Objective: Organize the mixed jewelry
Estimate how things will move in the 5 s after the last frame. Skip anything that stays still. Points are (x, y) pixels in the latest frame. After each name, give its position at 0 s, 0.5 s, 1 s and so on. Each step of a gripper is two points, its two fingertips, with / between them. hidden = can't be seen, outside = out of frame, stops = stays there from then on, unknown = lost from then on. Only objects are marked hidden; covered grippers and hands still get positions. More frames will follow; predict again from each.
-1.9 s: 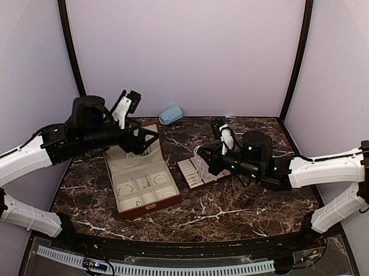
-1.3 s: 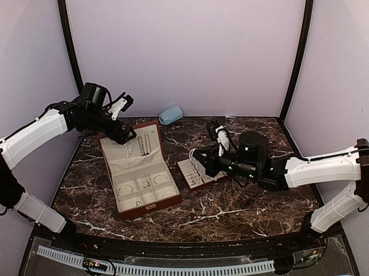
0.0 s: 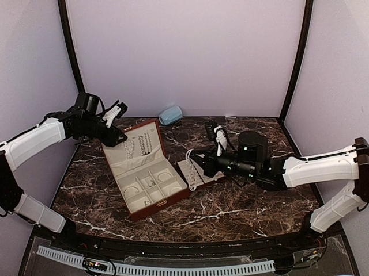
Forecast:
white pearl necklace: (191, 170) (183, 166) (162, 154) (148, 145) (150, 144) (158, 143) (162, 143) (161, 144) (162, 146) (164, 148) (168, 146)
robot's left gripper: (119, 132)/(127, 138) (118, 129)/(129, 138) (105, 115)/(117, 123) (119, 140)/(127, 147) (123, 155)/(131, 162) (121, 162)/(130, 168) (123, 165)/(131, 172) (127, 171)/(130, 173) (120, 158)/(129, 164) (118, 158)/(131, 167) (120, 162)/(132, 171)
robot's right gripper: (189, 153)/(189, 153) (179, 149)/(179, 149) (158, 137)/(158, 136) (143, 128)/(144, 127) (145, 123)/(146, 123) (157, 124)/(157, 124) (158, 127)/(158, 126) (158, 126)/(158, 125) (158, 126)/(158, 126) (162, 130)/(162, 130) (165, 127)/(166, 126)

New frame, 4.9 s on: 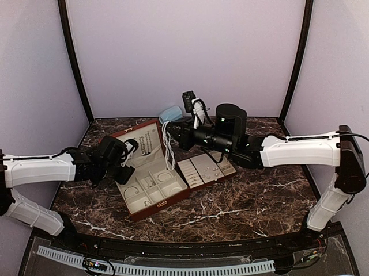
white pearl necklace: (168, 146) (168, 145) (162, 142) (155, 141) (149, 142) (148, 146) (148, 151) (148, 150) (148, 147) (150, 151) (151, 156)
brown jewelry box with cream lining: (145, 171) (145, 171) (146, 172) (149, 174) (153, 178) (155, 179) (155, 180) (155, 180) (155, 181) stops
robot's left gripper: (119, 161)/(132, 171) (124, 165)/(133, 172) (126, 168)/(129, 170) (130, 171)/(130, 171) (137, 176)/(137, 176) (137, 176)/(138, 176) (138, 177)/(138, 177) (138, 177)/(138, 177) (138, 177)/(139, 177) (139, 178)/(139, 179) (140, 175)/(141, 177)
robot's right gripper: (165, 126)/(165, 126) (165, 126)/(165, 126) (163, 123)/(163, 123) (150, 120)/(150, 120) (145, 126)/(145, 126) (142, 121)/(143, 121) (143, 134)/(143, 134) (143, 130)/(143, 130) (143, 125)/(143, 125) (146, 132)/(146, 132) (150, 139)/(150, 139)

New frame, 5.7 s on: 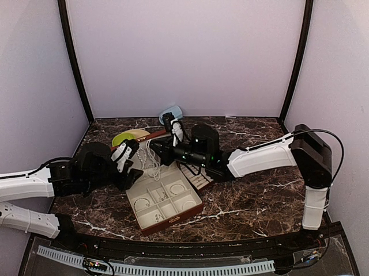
white pearl necklace: (153, 162) (153, 164) (153, 165) (154, 166) (153, 166) (154, 166) (154, 167) (154, 168) (156, 171) stops
robot's left gripper: (132, 163)/(142, 172) (121, 119)/(140, 128) (131, 131)/(148, 140) (134, 135)/(150, 147) (135, 139)/(147, 148) (135, 138)/(144, 145) (136, 140)/(144, 146) stops

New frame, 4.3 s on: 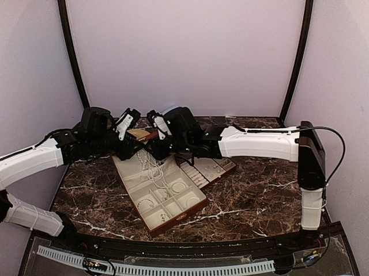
robot's right gripper: (145, 148)/(152, 145) (150, 146)/(153, 145) (149, 154)/(149, 154) (146, 151)/(146, 151) (144, 150)/(144, 150) (142, 149)/(142, 149) (142, 150)/(144, 150) (156, 169)/(171, 162) (152, 178)/(169, 169) (147, 181)/(161, 172) (153, 178)/(158, 174)

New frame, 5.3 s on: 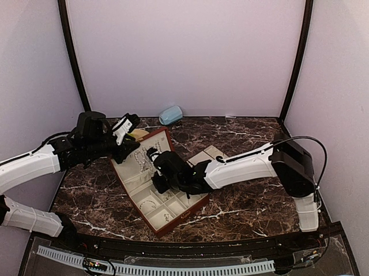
white pearl necklace: (156, 169) (153, 160) (150, 154) (152, 156) (155, 160) (158, 160) (162, 158) (166, 153) (164, 152) (165, 148) (164, 145)
robot's left gripper: (136, 141)/(140, 146) (136, 141)/(140, 146) (137, 141)/(140, 146) (136, 141)/(140, 146) (136, 141)/(140, 146) (136, 140)/(142, 148) (129, 133)/(140, 142) (148, 124)/(152, 124) (160, 137)/(161, 136) (159, 135)/(159, 134) (159, 133)/(159, 133)
robot's right gripper: (156, 175)/(156, 175) (150, 158)/(151, 158) (146, 154)/(147, 154) (149, 160)/(149, 160) (152, 170)/(153, 170) (152, 170)/(153, 170) (159, 168)/(159, 167) (161, 163)/(161, 163) (161, 160)/(162, 159) (162, 156)/(162, 156) (163, 156)/(163, 155)

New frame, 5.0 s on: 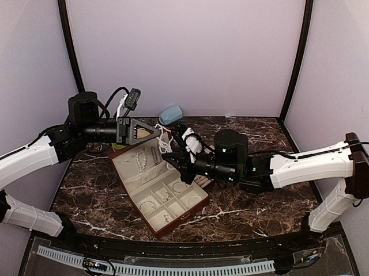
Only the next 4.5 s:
white pearl necklace: (164, 144) (162, 154) (160, 161) (159, 165) (156, 166) (153, 167) (153, 167) (148, 170) (142, 174) (137, 178)
robot's left gripper: (159, 133)/(159, 133) (156, 137)/(156, 137) (157, 145)/(157, 145) (157, 148)/(157, 148) (157, 150)/(157, 150) (150, 149)/(151, 149) (144, 149)/(145, 149) (136, 143)/(145, 148) (125, 130)/(140, 137) (117, 141)/(130, 149)
robot's right gripper: (163, 156)/(163, 155) (165, 168)/(178, 153) (162, 157)/(171, 148) (159, 155)/(163, 150) (157, 153)/(158, 152) (154, 146)/(154, 146) (150, 147)/(151, 147) (152, 145)/(152, 145) (147, 154)/(147, 153) (133, 165)/(133, 165)

